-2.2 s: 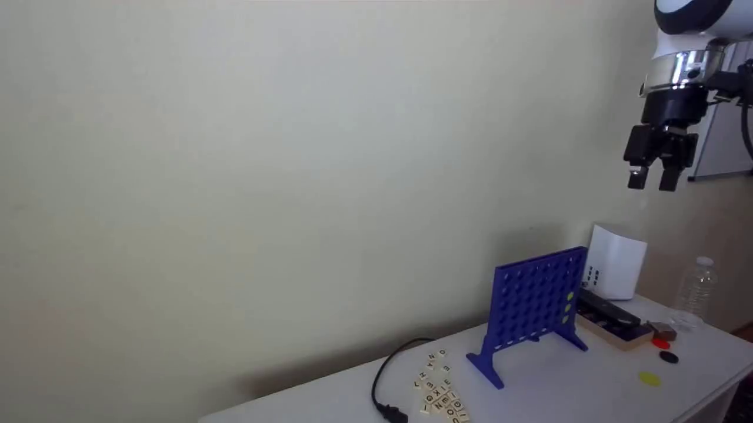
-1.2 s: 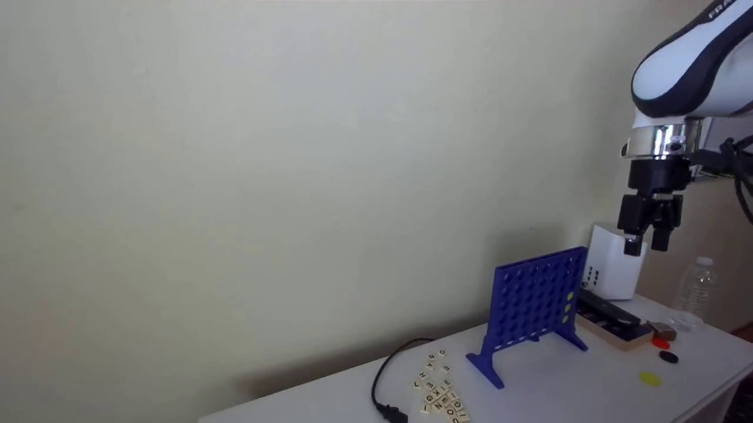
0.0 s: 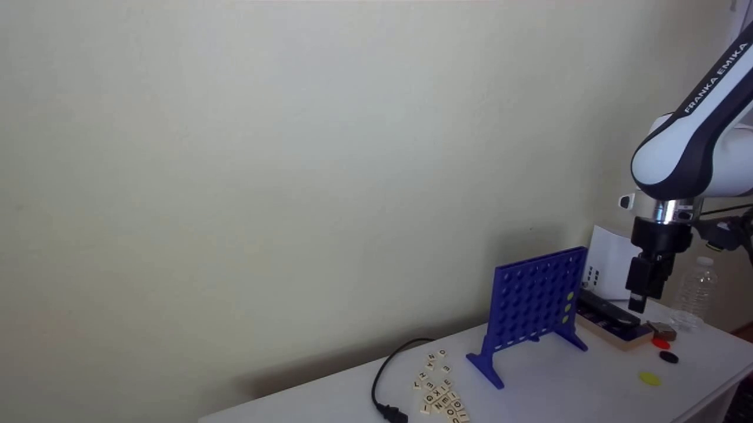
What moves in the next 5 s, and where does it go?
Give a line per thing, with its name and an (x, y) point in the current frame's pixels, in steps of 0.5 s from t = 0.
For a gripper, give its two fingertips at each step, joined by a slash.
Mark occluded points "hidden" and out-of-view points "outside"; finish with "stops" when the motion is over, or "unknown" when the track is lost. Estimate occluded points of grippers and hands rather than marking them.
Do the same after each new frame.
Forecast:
gripper: (652, 297)/(636, 309) (646, 314)/(624, 326) (650, 331)/(626, 344) (644, 344)/(626, 359) (641, 355)/(626, 373) (641, 364)/(626, 381) (643, 370)/(629, 385) (643, 370)/(631, 382) (656, 367)/(640, 386) (652, 369)/(639, 386) (650, 370)/(643, 379)

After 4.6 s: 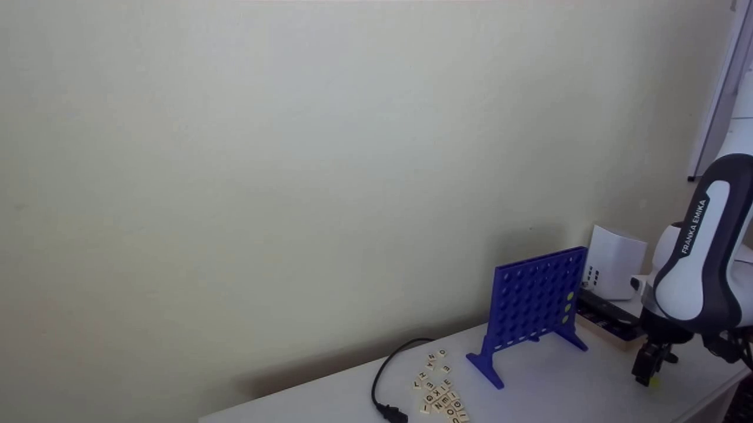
gripper: (651, 369)/(640, 385) (649, 370)/(642, 379) (629, 357)/(621, 365) (630, 346)/(617, 355) (652, 347)/(632, 364) (651, 357)/(632, 374) (644, 367)/(631, 379) (649, 363)/(630, 380) (645, 368)/(635, 376) stops

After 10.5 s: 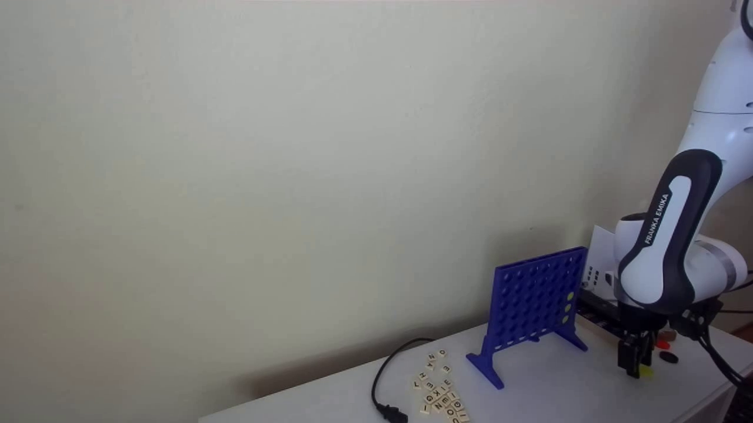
yellow game disc: (644, 370) (645, 369) (643, 365) (640, 354) (642, 340) (637, 325) (626, 308) (615, 291) (606, 278) (598, 268) (596, 263)
gripper: (644, 363)/(632, 378) (643, 364)/(637, 372) (640, 362)/(634, 370) (636, 349)/(630, 358) (640, 334)/(632, 342) (633, 317)/(625, 325) (624, 299)/(614, 307) (613, 284)/(603, 291) (603, 270)/(593, 277) (596, 260)/(586, 267) (594, 256)/(584, 263)

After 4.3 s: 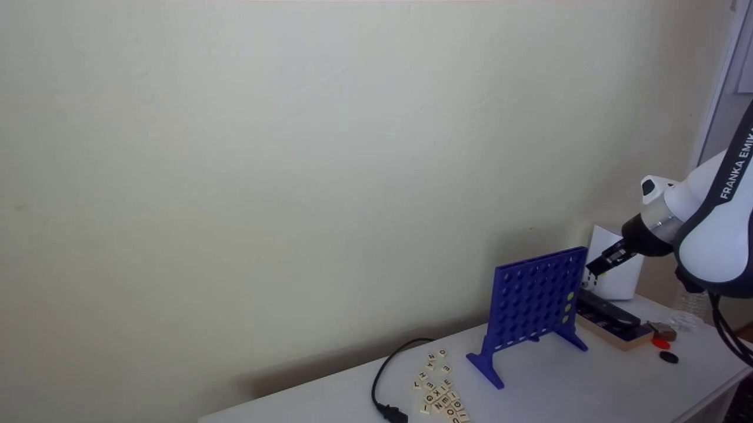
gripper: (597, 263)/(587, 269) (594, 257)/(584, 264) (592, 255)/(582, 262) (587, 249)/(577, 256) (587, 244)/(577, 250) (586, 238)/(576, 244) stops

